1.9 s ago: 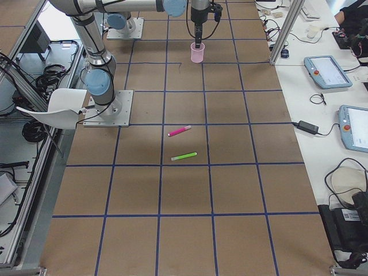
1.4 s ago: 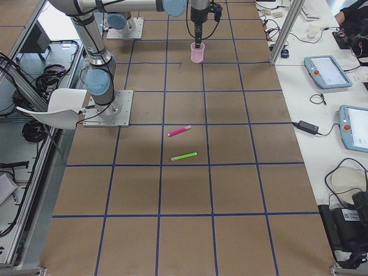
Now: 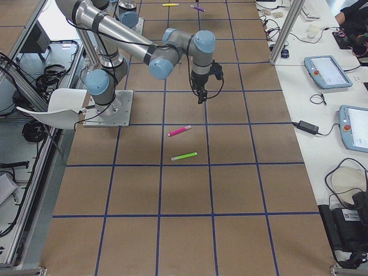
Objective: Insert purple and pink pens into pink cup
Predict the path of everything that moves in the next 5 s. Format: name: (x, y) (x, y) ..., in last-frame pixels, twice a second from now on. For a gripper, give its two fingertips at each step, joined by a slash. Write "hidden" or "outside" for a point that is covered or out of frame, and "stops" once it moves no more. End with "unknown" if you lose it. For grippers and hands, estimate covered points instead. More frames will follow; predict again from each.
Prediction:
pink pen: (179, 131) (179, 131) (179, 131) (179, 131) (179, 131) (180, 131) (180, 130) (181, 128) (193, 102) (200, 74) (200, 50)
robot's left gripper: outside/(196, 4) (202, 1)/(196, 7) (203, 4)/(198, 10) (203, 6)/(198, 12) (203, 8)/(198, 12) (202, 9)/(199, 13) (202, 10)/(199, 13) (201, 11)/(200, 12) (203, 9)/(202, 10) (204, 9)/(203, 10) (206, 10)/(205, 11)
robot's right gripper: (194, 90)/(200, 103) (187, 107)/(194, 119) (183, 116)/(192, 128) (179, 123)/(187, 135) (176, 124)/(183, 135) (176, 128)/(181, 135) (176, 133)/(177, 135) (178, 131)/(180, 133) (190, 106)/(192, 107) (202, 71)/(204, 72) (198, 52)/(200, 52)

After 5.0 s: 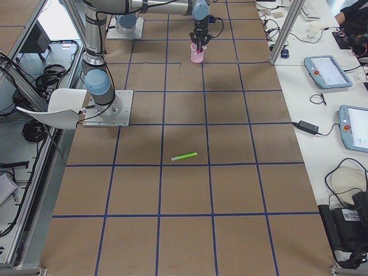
robot's left gripper: (205, 10)/(205, 11) (206, 10)/(205, 11) (206, 10)/(205, 12) (206, 11)/(205, 12) (206, 11)/(205, 12) (209, 12)/(208, 13) (212, 14)/(211, 15) (207, 18)/(206, 19) (207, 25)/(206, 27) (208, 29)/(207, 30) (210, 34)/(209, 36)
robot's right gripper: (198, 52)/(201, 53) (194, 47)/(196, 47) (192, 49)/(194, 49) (193, 48)/(195, 48) (191, 45)/(200, 46) (198, 40)/(210, 44) (202, 44)/(211, 53) (200, 49)/(206, 59) (200, 45)/(201, 57) (201, 45)/(201, 57) (200, 45)/(197, 56)

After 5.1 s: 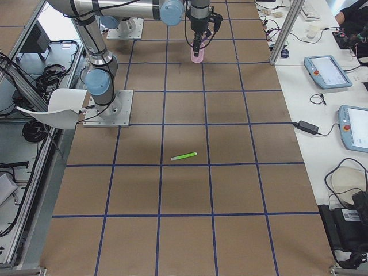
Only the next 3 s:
purple pen: (202, 40) (202, 41) (201, 43) (201, 44) (200, 47) (198, 50) (198, 51)
robot's left gripper: (210, 35)/(209, 37) (208, 38)/(207, 39) (207, 41)/(206, 42) (206, 42)/(205, 43) (207, 39)/(202, 47) (213, 32)/(209, 39) (211, 7)/(209, 15)

